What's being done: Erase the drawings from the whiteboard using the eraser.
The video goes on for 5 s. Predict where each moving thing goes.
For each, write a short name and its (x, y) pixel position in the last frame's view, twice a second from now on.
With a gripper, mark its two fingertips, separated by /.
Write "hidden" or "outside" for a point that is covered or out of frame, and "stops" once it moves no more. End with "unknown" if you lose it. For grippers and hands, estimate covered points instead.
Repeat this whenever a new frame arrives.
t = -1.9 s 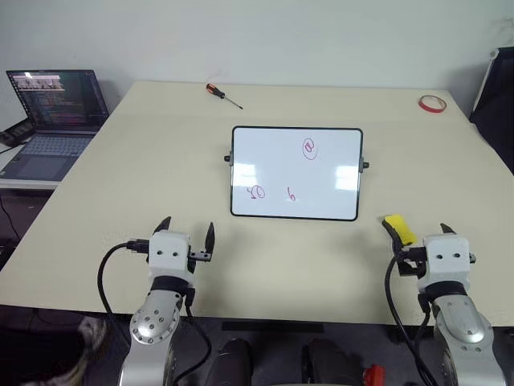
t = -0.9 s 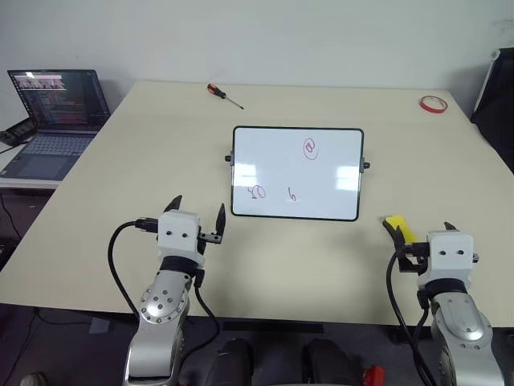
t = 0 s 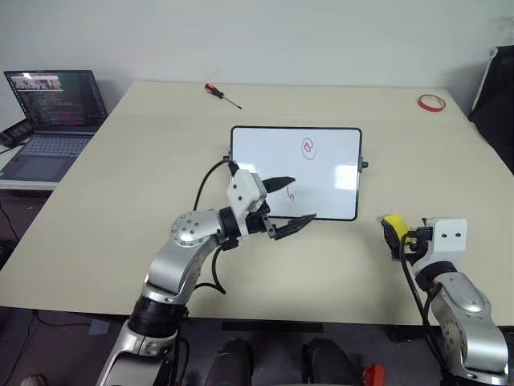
yellow and black eraser: (399, 231) (399, 231) (399, 231) (399, 230) (400, 227) (401, 224) (391, 196) (351, 159) (323, 151) (312, 157) (301, 164)
left gripper: (296, 179)/(316, 215) (334, 211)/(343, 252) (333, 204)/(345, 244) (333, 201)/(345, 241) (333, 199)/(346, 238) (333, 196)/(347, 234) (300, 172)/(321, 202) (273, 158)/(298, 182) (265, 158)/(292, 182) (260, 158)/(288, 181) (256, 158)/(284, 181)
right gripper: (385, 225)/(425, 219) (384, 228)/(422, 216) (379, 227)/(416, 221) (378, 226)/(413, 222) (382, 223)/(412, 220) (387, 221)/(411, 219) (379, 193)/(402, 193) (339, 157)/(362, 155) (312, 150)/(332, 146) (300, 158)/(320, 152) (289, 166)/(308, 159)

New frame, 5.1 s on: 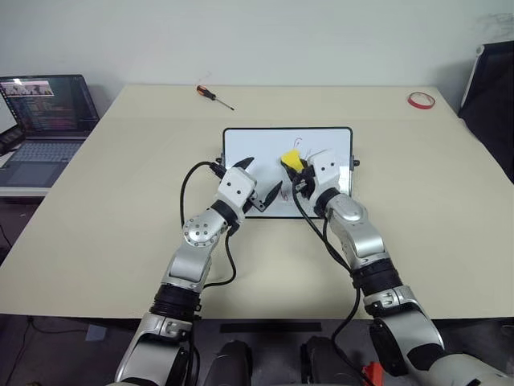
yellow and black eraser: (299, 165) (293, 161) (287, 156) (311, 148) (327, 154) (326, 166) (318, 154) (312, 163) (313, 175) (315, 174) (308, 172)
left gripper: (255, 158)/(283, 181) (255, 156)/(283, 181) (257, 155)/(284, 181) (261, 156)/(289, 179) (262, 154)/(290, 178) (260, 154)/(288, 179) (261, 154)/(289, 178) (259, 154)/(287, 178) (255, 166)/(282, 188) (251, 186)/(278, 208) (252, 195)/(278, 219)
right gripper: (287, 168)/(306, 160) (282, 164)/(301, 155) (276, 160)/(295, 150) (300, 150)/(320, 143) (316, 157)/(336, 150) (316, 169)/(335, 161) (308, 157)/(327, 149) (302, 166)/(320, 157) (303, 178)/(321, 168) (305, 176)/(322, 167) (297, 173)/(313, 164)

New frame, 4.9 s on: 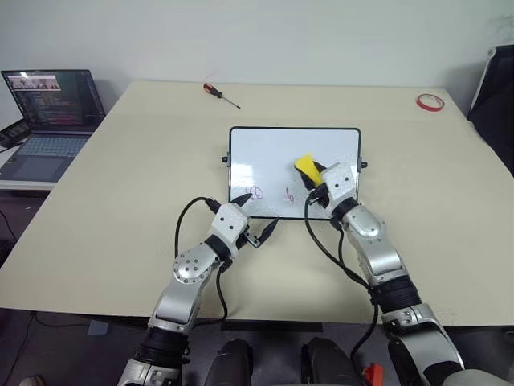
yellow and black eraser: (310, 170) (298, 186) (300, 203) (303, 186) (301, 201) (301, 183) (280, 177) (257, 180) (260, 179) (268, 177) (280, 177)
left gripper: (253, 194)/(279, 218) (245, 201)/(272, 222) (244, 195)/(271, 217) (247, 192)/(275, 214) (242, 201)/(271, 222) (217, 203)/(250, 218) (213, 206)/(246, 221) (204, 212)/(238, 224) (205, 208)/(240, 222) (208, 205)/(242, 219) (218, 199)/(251, 215)
right gripper: (299, 171)/(316, 162) (288, 188)/(302, 178) (289, 207)/(301, 194) (293, 189)/(306, 177) (291, 205)/(304, 192) (290, 185)/(306, 174) (270, 181)/(284, 169) (249, 185)/(262, 172) (252, 183)/(265, 170) (261, 181)/(275, 168) (273, 181)/(287, 169)

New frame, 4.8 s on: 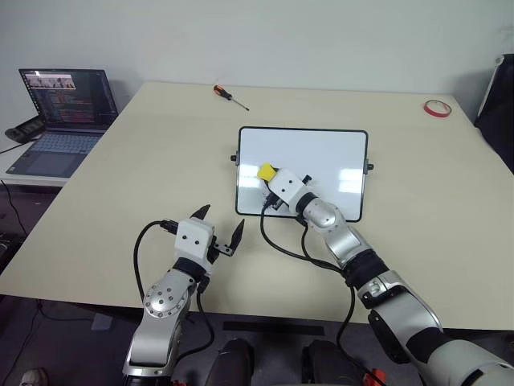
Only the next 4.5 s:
yellow and black eraser: (271, 178) (291, 177) (310, 176) (372, 182) (411, 212) (403, 226) (401, 228) stops
left gripper: (210, 204)/(244, 219) (227, 193)/(260, 211) (244, 181)/(276, 203) (299, 182)/(319, 215) (342, 205)/(349, 245) (343, 210)/(350, 248) (341, 209)/(348, 247) (340, 208)/(347, 246) (253, 190)/(278, 210) (201, 179)/(236, 189)
right gripper: (264, 182)/(278, 169) (283, 180)/(298, 168) (301, 179)/(317, 168) (360, 183)/(380, 175) (398, 211)/(421, 209) (391, 226)/(414, 223) (389, 229)/(413, 224) (385, 230)/(415, 224) (393, 207)/(432, 204) (398, 193)/(443, 191)

